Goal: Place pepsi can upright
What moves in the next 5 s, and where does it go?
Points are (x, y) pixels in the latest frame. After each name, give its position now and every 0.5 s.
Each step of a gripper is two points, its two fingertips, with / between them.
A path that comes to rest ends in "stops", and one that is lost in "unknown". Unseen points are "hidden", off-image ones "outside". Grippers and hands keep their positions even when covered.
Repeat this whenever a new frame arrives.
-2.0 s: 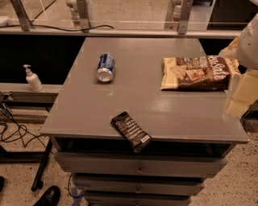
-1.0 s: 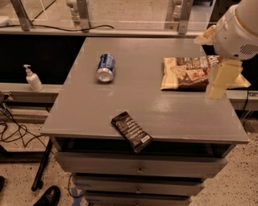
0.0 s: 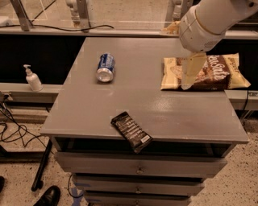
robot gripper: (161, 32)/(185, 88) (151, 34)/(182, 86) (129, 41)/(168, 82) (115, 48)/(161, 80) (106, 52)/(155, 78) (101, 54)/(152, 74) (94, 56)/(145, 65) (91, 58)/(140, 60) (91, 60)/(137, 58) (90, 61)/(133, 60) (89, 62)/(128, 61)

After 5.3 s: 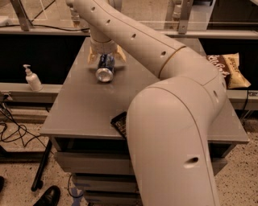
blue pepsi can: (106, 68) (106, 67) (106, 64) (106, 59) (104, 57) (104, 56) (108, 59) (104, 59) (97, 50) (92, 41) (92, 42)
robot gripper: (89, 63)/(125, 62) (95, 65)/(120, 64) (96, 62)/(117, 61) (93, 57)/(116, 56) (89, 54)/(113, 52) (86, 54)/(111, 50) (88, 56)/(112, 50) (83, 56)/(105, 48) (76, 46)/(97, 36) (70, 36)/(90, 25) (70, 36)/(91, 23)

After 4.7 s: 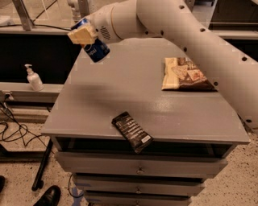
blue pepsi can: (91, 40) (93, 44) (98, 49) (102, 59) (107, 67) (112, 73) (119, 78) (121, 80) (123, 81) (123, 83) (128, 85)
robot gripper: (69, 35)/(90, 24) (71, 38)/(92, 24) (77, 43)/(95, 27) (83, 54)/(99, 35) (89, 61)/(104, 44) (96, 67)/(111, 51) (104, 70)/(119, 56) (106, 73)/(121, 59) (108, 74)/(123, 60) (106, 78)/(123, 61) (102, 87)/(131, 58)

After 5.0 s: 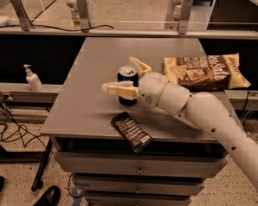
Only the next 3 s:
robot gripper: (102, 87)/(131, 58) (105, 93)/(144, 54) (111, 90)/(153, 48) (120, 87)/(173, 34) (129, 85)/(193, 20) (133, 83)/(196, 16) (145, 77)/(202, 5)

